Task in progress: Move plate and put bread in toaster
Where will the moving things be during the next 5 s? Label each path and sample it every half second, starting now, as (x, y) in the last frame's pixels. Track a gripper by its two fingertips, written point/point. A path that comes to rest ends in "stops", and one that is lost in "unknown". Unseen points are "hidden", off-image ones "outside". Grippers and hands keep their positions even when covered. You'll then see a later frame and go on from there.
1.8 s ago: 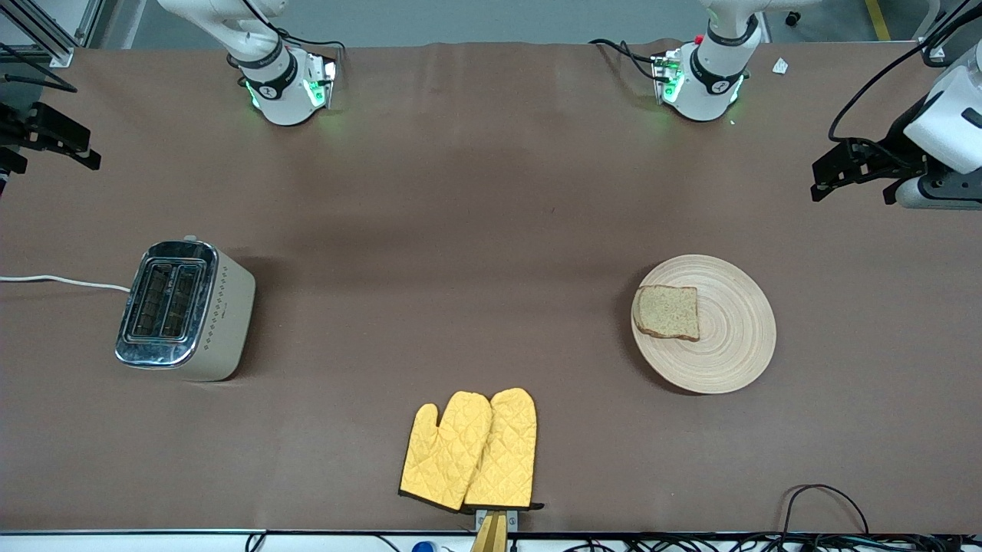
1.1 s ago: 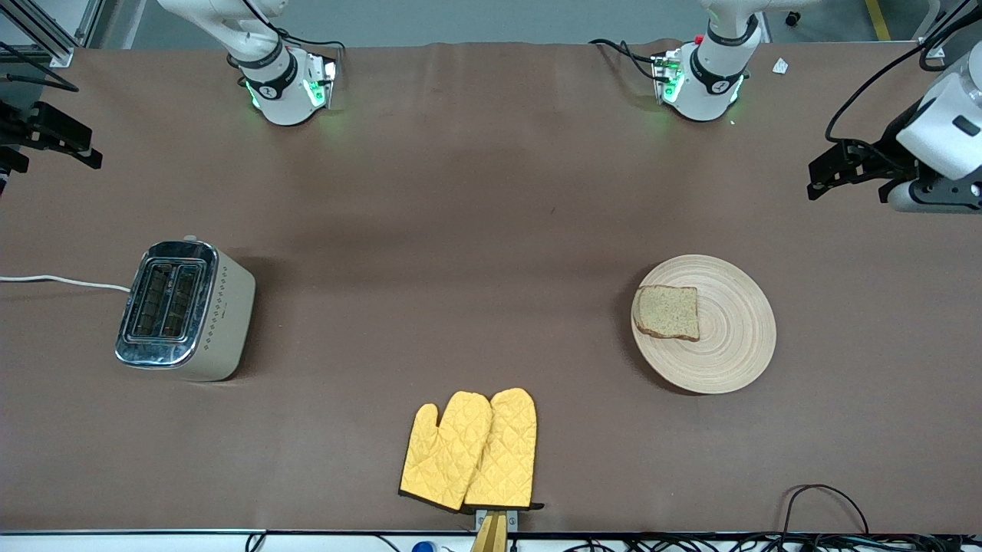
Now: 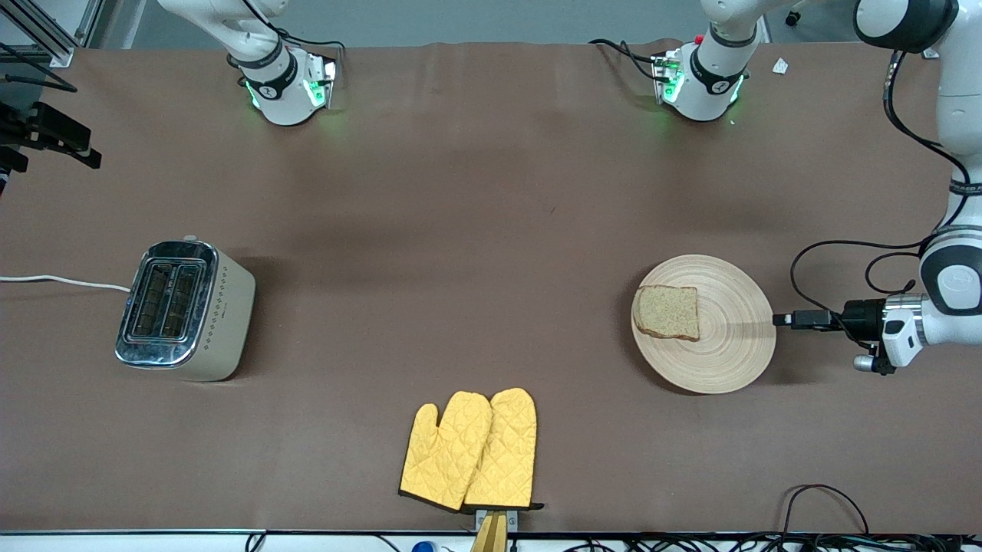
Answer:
round wooden plate: (704, 324) (704, 324) (700, 324) (696, 324) (636, 324) (560, 326) (488, 327) (456, 326) (423, 325) stops
slice of bread: (667, 313) (667, 313) (662, 314) (656, 316) (597, 317) (522, 318) (451, 319) (421, 320) (391, 322) stops
robot's left gripper: (774, 321)/(791, 324) (757, 322)/(770, 328) (752, 325)/(762, 330) (753, 327)/(756, 328) (746, 330)/(748, 331) (664, 333)/(666, 335) (541, 329)/(543, 330) (484, 321)/(486, 321) (474, 322)/(478, 323) (473, 325)/(489, 328) (554, 343)/(582, 349)
robot's right gripper: (29, 166)/(97, 163) (29, 166)/(97, 163) (29, 166)/(97, 163) (29, 166)/(97, 163) (28, 166)/(96, 162) (28, 166)/(96, 162) (36, 167)/(102, 164) (94, 202)/(151, 196) (157, 237)/(210, 229) (213, 270)/(263, 266) (279, 294)/(325, 292)

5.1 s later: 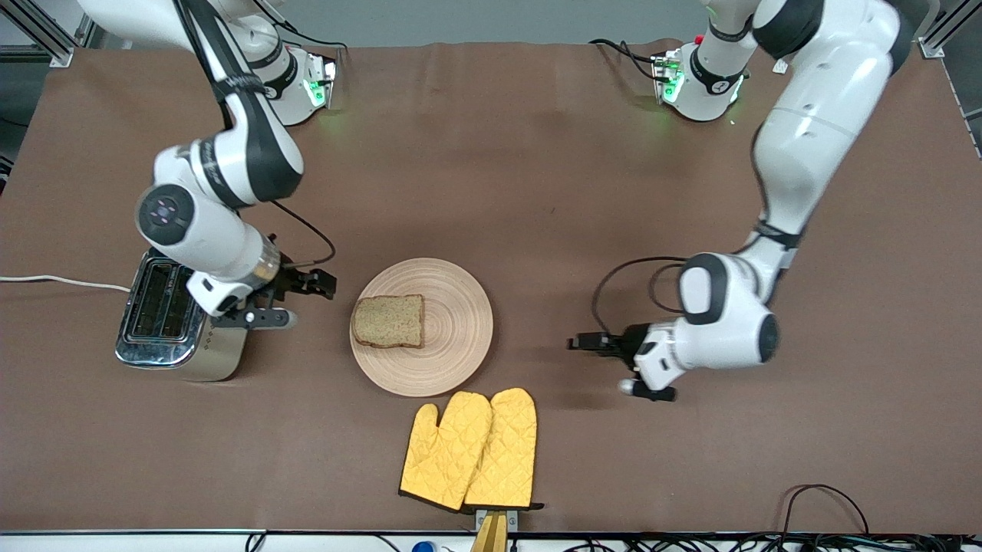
slice of bread: (388, 322) (388, 322) (388, 322) (388, 322) (388, 322) (379, 319) (337, 308) (296, 296) (217, 298) (138, 303) (128, 306)
robot's left gripper: (569, 344)/(599, 351) (696, 340)/(740, 355) (779, 302)/(837, 314) (831, 281)/(896, 288) (834, 246)/(907, 254) (841, 216)/(914, 220) (833, 210)/(902, 215) (830, 213)/(898, 217) (828, 217)/(896, 220) (819, 218)/(884, 222) (819, 218)/(884, 223)
robot's right gripper: (285, 297)/(330, 296) (314, 310)/(355, 309) (333, 315)/(360, 316) (340, 315)/(364, 316) (348, 316)/(361, 316) (356, 316)/(358, 316) (353, 312)/(354, 312) (278, 276)/(279, 276) (192, 262)/(194, 263) (106, 275)/(108, 276) (113, 285)/(115, 286)

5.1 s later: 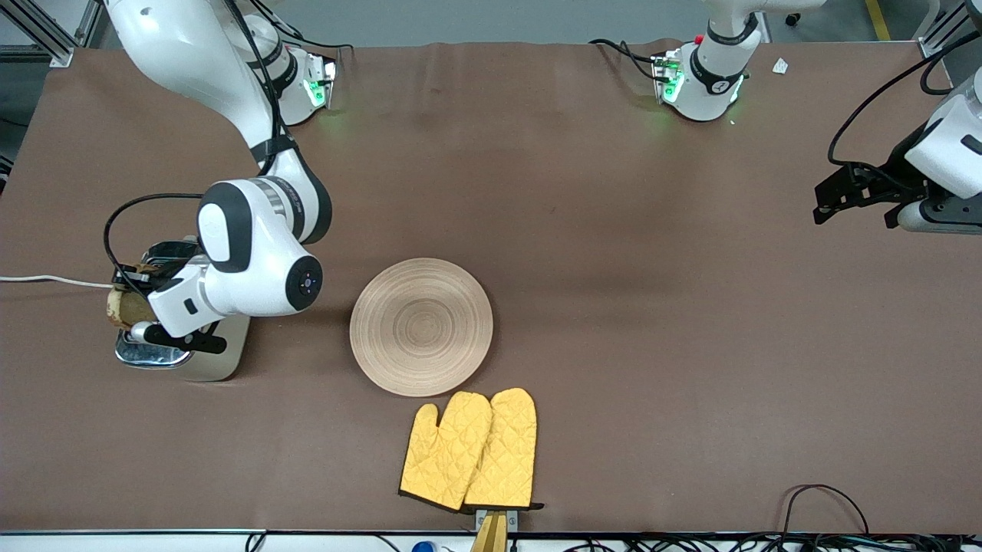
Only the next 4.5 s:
slice of bread: (130, 307) (143, 305) (152, 307) (163, 311) (173, 314) (166, 314) hidden (170, 305) stops
robot's right gripper: (117, 284)/(119, 285) (128, 280)/(130, 280) (141, 281)/(142, 281) (152, 289)/(154, 289) (165, 296)/(168, 296) (145, 295)/(179, 305) (143, 285)/(200, 303) (96, 260)/(155, 278) (27, 193)/(88, 205) (19, 171)/(83, 180)

